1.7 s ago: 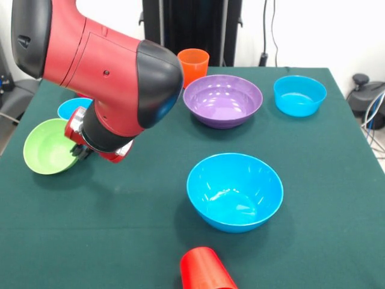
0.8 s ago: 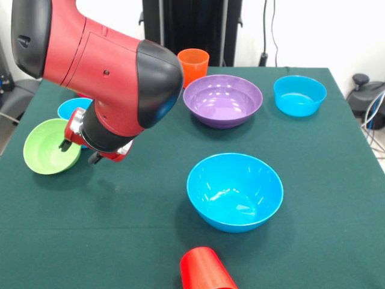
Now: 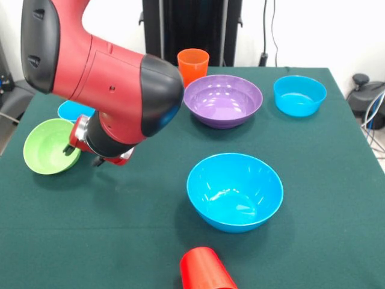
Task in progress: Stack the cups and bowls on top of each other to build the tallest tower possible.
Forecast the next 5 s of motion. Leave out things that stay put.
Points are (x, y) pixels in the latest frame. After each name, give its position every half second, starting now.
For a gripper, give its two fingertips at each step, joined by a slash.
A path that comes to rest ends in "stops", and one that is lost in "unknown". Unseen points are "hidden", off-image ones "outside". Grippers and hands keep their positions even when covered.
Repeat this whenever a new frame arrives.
green bowl: (53, 146) (53, 146) (38, 149) (27, 150) (26, 150) (27, 164) (37, 195) (64, 210) (125, 198) (180, 171) (210, 148)
robot gripper: (65, 154)/(94, 165) (52, 157)/(81, 169) (45, 159)/(61, 167) (43, 160)/(50, 164) (42, 160)/(49, 164) (43, 176)/(53, 181) (54, 210)/(68, 216) (83, 229)/(99, 235) (139, 219)/(154, 227) (191, 195)/(204, 204) (220, 172)/(231, 182)

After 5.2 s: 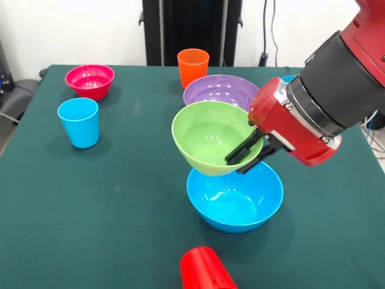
green bowl: (218, 138) (221, 155) (231, 166) (249, 172) (247, 176) (240, 178) (236, 180) (228, 183) (212, 189) (196, 207) (198, 220)
large blue bowl: (235, 193) (235, 193) (235, 193) (235, 193) (237, 194) (237, 194) (234, 192) (228, 191) (217, 188) (203, 209) (205, 213)
robot gripper: (227, 161)/(239, 172) (232, 177)/(244, 186) (243, 187)/(254, 195) (259, 192)/(269, 200) (256, 195)/(265, 203) (249, 196)/(259, 204) (245, 199)/(254, 206) (238, 202)/(247, 209) (222, 207)/(230, 215) (209, 207)/(228, 220) (198, 202)/(229, 219)

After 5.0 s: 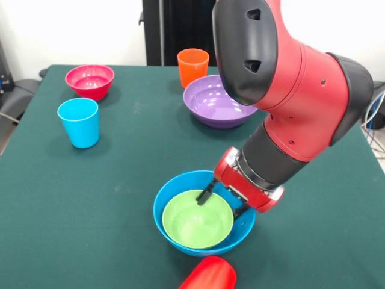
green bowl: (198, 220) (195, 219) (196, 215) (212, 214) (209, 216) stops
robot gripper: (199, 202)/(229, 219) (196, 200)/(227, 219) (197, 179)/(226, 201) (203, 158)/(233, 183) (205, 149)/(237, 176) (200, 149)/(231, 175) (174, 138)/(205, 163) (122, 109)/(155, 130) (65, 88)/(103, 108) (67, 92)/(107, 110) (128, 100)/(169, 111)

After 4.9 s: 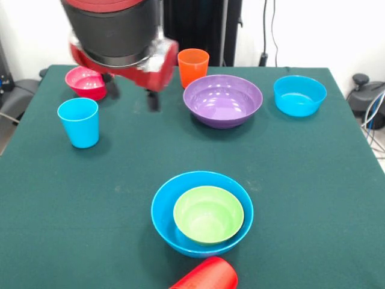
robot gripper: (114, 98)/(155, 110) (182, 110)/(224, 115) (209, 113)/(249, 117) (208, 109)/(245, 114) (208, 108)/(243, 113) (207, 107)/(239, 115) (207, 89)/(237, 100) (198, 74)/(223, 92) (190, 74)/(210, 97) (185, 94)/(204, 117) (184, 116)/(202, 138)

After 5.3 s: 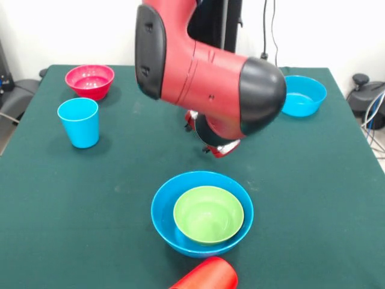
robot gripper: (187, 129)/(205, 151) (194, 129)/(211, 152) (197, 123)/(215, 147) (202, 113)/(219, 136) (205, 104)/(222, 126) (207, 100)/(225, 123) (211, 100)/(228, 122) (214, 105)/(231, 127) (213, 117)/(230, 139) (209, 122)/(227, 145) (207, 118)/(224, 141)

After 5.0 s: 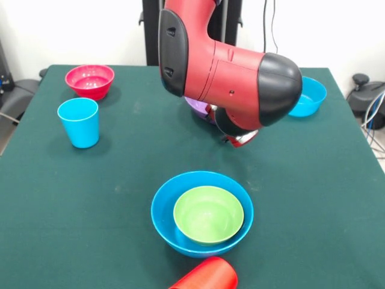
purple bowl: (223, 99) (223, 99) (223, 98) (223, 98) (223, 98) (223, 98) (223, 97) (223, 97) (216, 96) (204, 95) (203, 95)
robot gripper: (207, 118)/(224, 141) (208, 117)/(224, 140) (209, 112)/(226, 133) (210, 108)/(227, 129) (211, 107)/(228, 127) (211, 103)/(228, 124) (211, 101)/(228, 121) (213, 104)/(230, 125) (214, 112)/(226, 127) (213, 121)/(220, 126) (213, 121)/(220, 126)

